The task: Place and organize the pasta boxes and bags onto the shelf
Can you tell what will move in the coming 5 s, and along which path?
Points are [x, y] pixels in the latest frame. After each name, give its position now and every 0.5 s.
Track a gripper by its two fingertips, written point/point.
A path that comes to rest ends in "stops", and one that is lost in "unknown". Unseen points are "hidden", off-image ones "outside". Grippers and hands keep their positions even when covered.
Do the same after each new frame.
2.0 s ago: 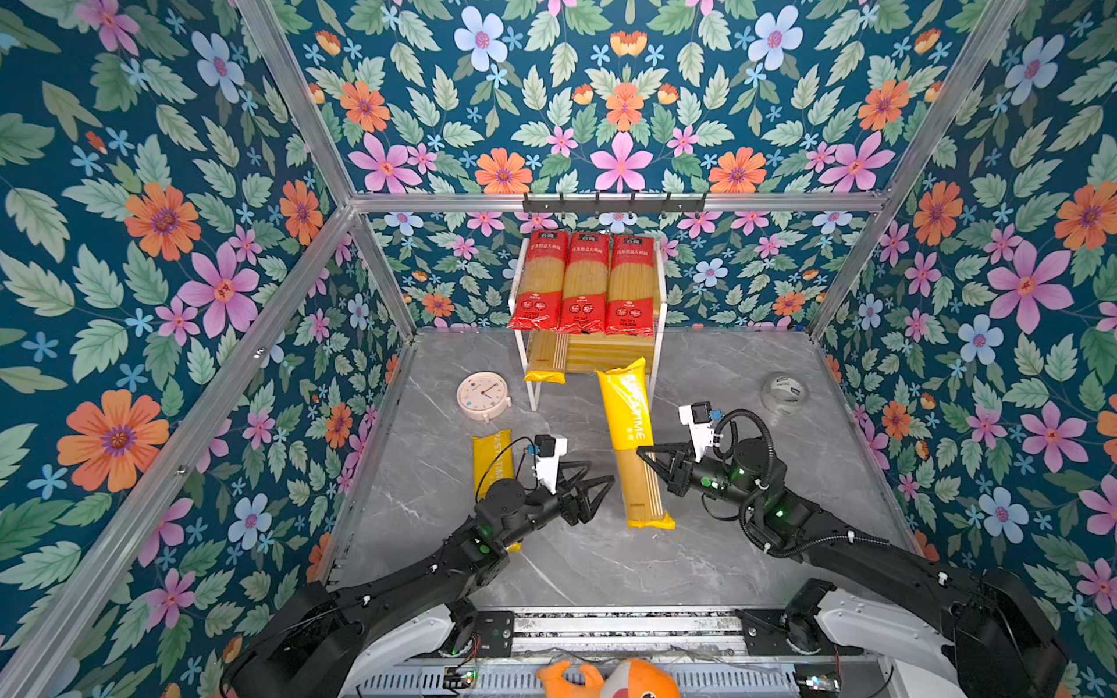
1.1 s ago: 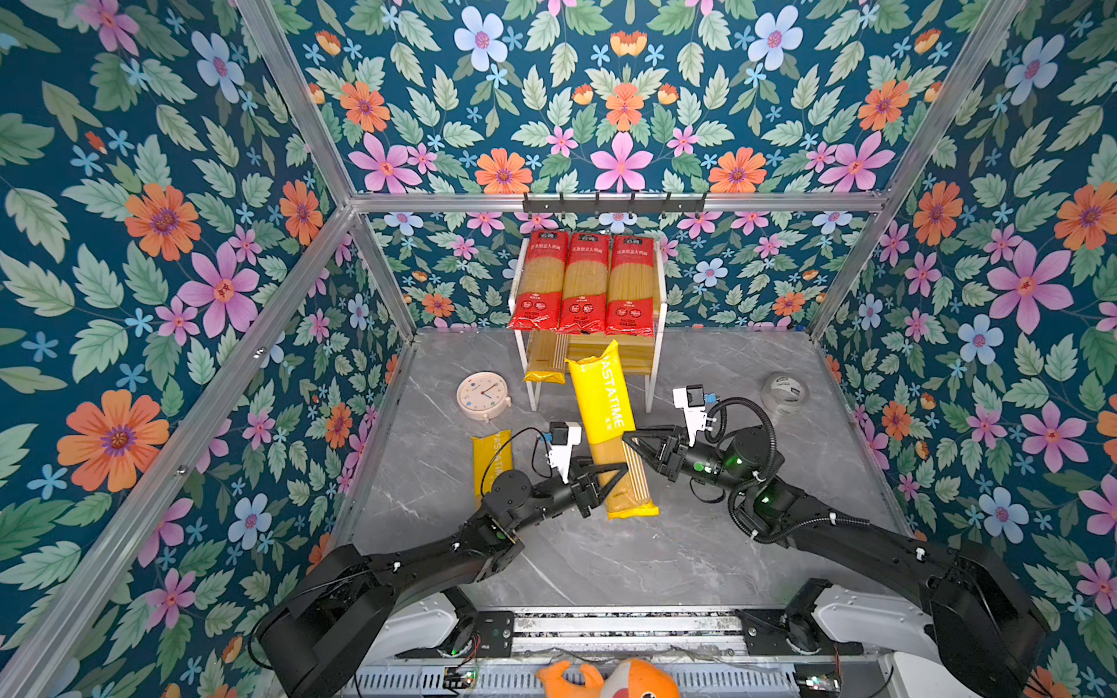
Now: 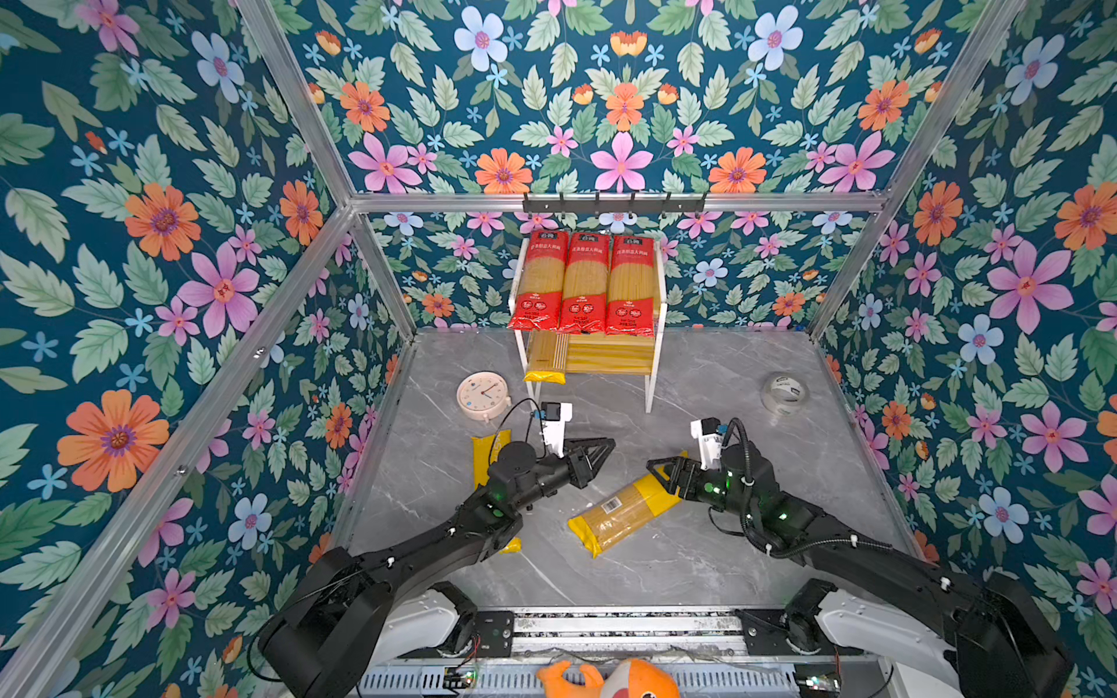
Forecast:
yellow spaghetti bag: [635, 504] [639, 503] [637, 503] [633, 497] [629, 490] [621, 485] [616, 479] [615, 473] [616, 466] [625, 462] [633, 459]
robot's left gripper: [608, 441]/[615, 443] [614, 477]/[628, 480] [615, 490]/[627, 493] [614, 478]/[630, 483] [629, 480]/[656, 504] [606, 484]/[624, 500] [604, 483]/[610, 487] [598, 480]/[606, 485] [605, 475]/[613, 480] [624, 479]/[631, 485] [642, 481]/[646, 487]
robot's right gripper: [647, 467]/[663, 470] [694, 497]/[713, 512] [689, 478]/[698, 489] [688, 466]/[689, 467] [678, 443]/[679, 444] [666, 436]/[666, 436] [658, 432]/[658, 433] [650, 423]/[660, 431] [681, 428]/[693, 431] [651, 449]/[662, 444] [642, 434]/[641, 428]

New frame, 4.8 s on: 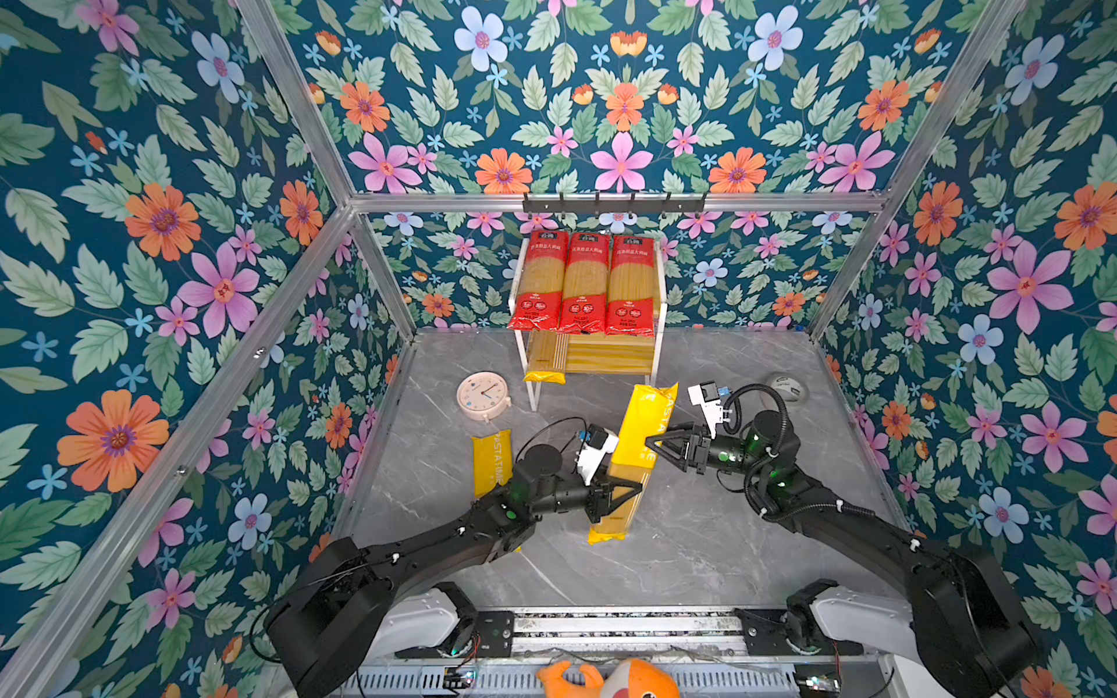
yellow spaghetti bag: [632, 461] [635, 456] [630, 457] [626, 447] [609, 456] [603, 423] [607, 404] [613, 381] [609, 354] [598, 348] [591, 338]
robot's left gripper: [638, 482]/[643, 487] [642, 478]/[646, 483] [625, 478]/[631, 485] [627, 473]/[632, 477] [615, 484]/[619, 485] [615, 443]/[618, 443] [616, 423]/[619, 422] [607, 414]/[613, 409] [544, 421]/[560, 413] [524, 447]/[546, 437] [528, 447]/[548, 438]
robot's right gripper: [646, 441]/[650, 433] [639, 427]/[638, 424] [634, 423]/[634, 422] [627, 413]/[628, 414] [636, 437]/[644, 444] [631, 471]/[639, 475] [616, 457]/[621, 461] [614, 440]/[614, 442] [601, 395]/[604, 398] [594, 394]/[603, 405] [597, 390]/[597, 391]

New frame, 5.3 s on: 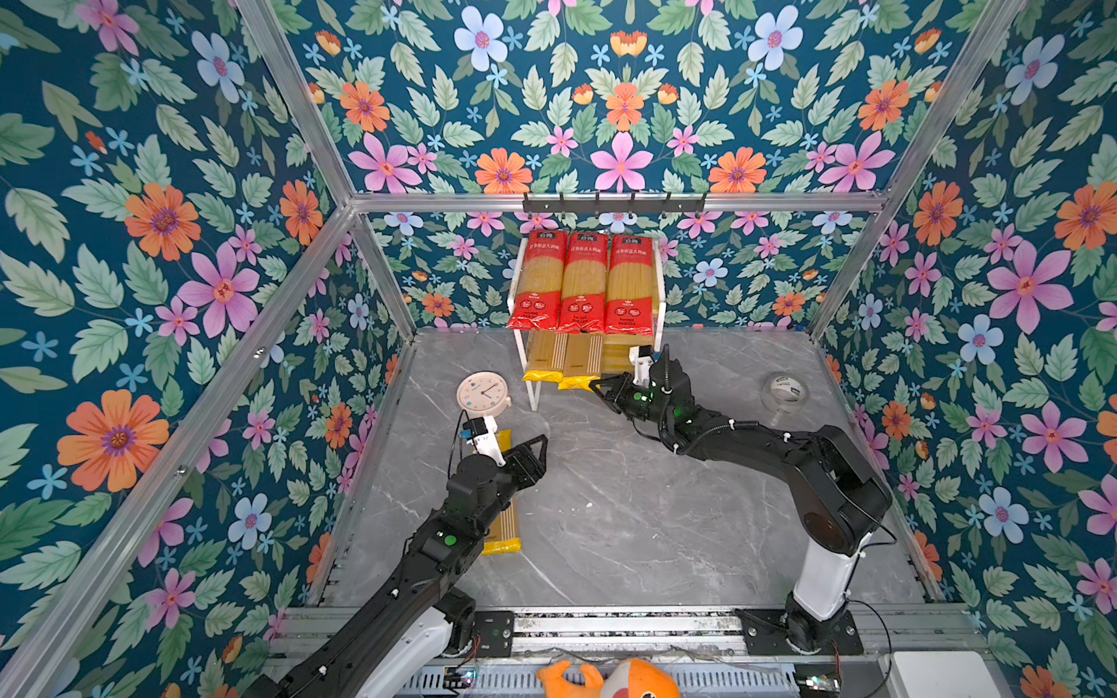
yellow spaghetti bag: [496, 492] [496, 492] [496, 492] [496, 492] [528, 492] [566, 492] [568, 492] [572, 488] [592, 475] [598, 445] [597, 434]
robot's left gripper: [526, 447]/[546, 439] [507, 454]/[541, 438] [474, 463]/[505, 444] [471, 501]/[491, 478] [503, 502]/[518, 485] [546, 497]/[564, 484] [542, 504]/[557, 493] [546, 495]/[555, 488] [545, 475]/[561, 470] [574, 472]/[592, 480] [598, 464]/[606, 473]
robot's right gripper: [592, 383]/[592, 383] [599, 378]/[601, 380] [587, 417]/[595, 425] [519, 494]/[534, 498] [534, 503]/[540, 504] [608, 492]/[622, 499] [576, 482]/[589, 486] [574, 490]/[575, 490] [600, 479]/[601, 479] [611, 451]/[612, 450] [611, 443]/[611, 442]

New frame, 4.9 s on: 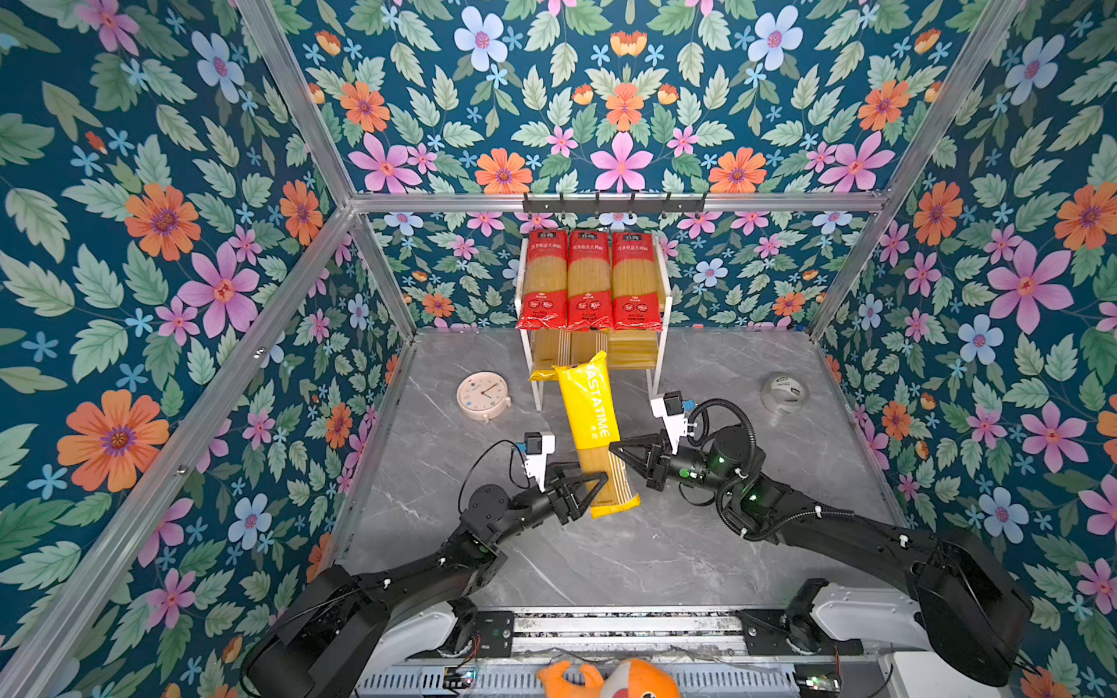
yellow spaghetti bag: [597, 435] [599, 431] [604, 441] [610, 425] [615, 409] [622, 377] [631, 341] [631, 336] stops
robot's left gripper: [596, 464]/[606, 475] [606, 465]/[608, 467] [610, 470]/[611, 470] [623, 454]/[624, 454] [627, 441]/[629, 441] [599, 426]/[606, 423] [577, 453]/[586, 448] [575, 458]/[585, 454] [579, 464]/[589, 459] [579, 463]/[590, 459] [541, 445]/[562, 445]
robot's right gripper: [611, 445]/[611, 444] [617, 439]/[619, 436] [642, 472]/[651, 466] [634, 484]/[644, 481] [634, 468]/[635, 467] [634, 418]/[636, 420] [625, 384]/[627, 388] [631, 391]/[632, 394] [621, 374]/[625, 383] [628, 382]/[631, 389] [657, 422]/[668, 428]

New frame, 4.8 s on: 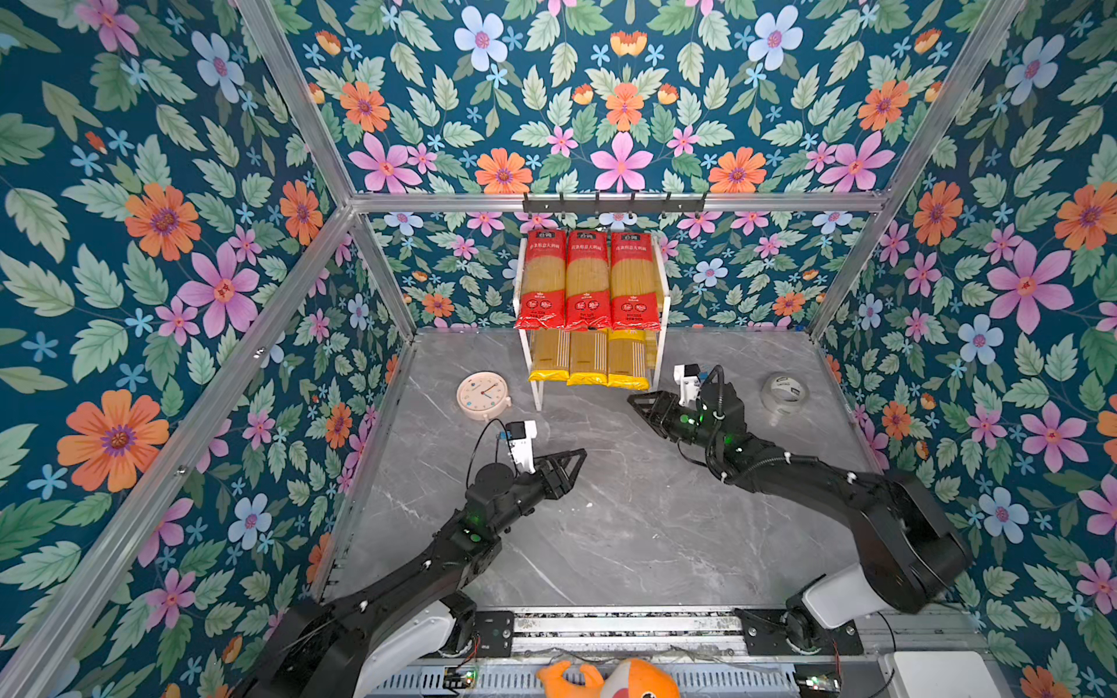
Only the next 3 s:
robot's left gripper: [570, 453]/[584, 452] [490, 445]/[524, 445] [439, 448]/[474, 440] [444, 431]/[479, 426] [432, 426]/[475, 416] stops
robot's right gripper: [629, 399]/[636, 406] [725, 433]/[750, 439] [777, 434]/[805, 445] [778, 437]/[804, 447] [758, 426]/[786, 432] stops

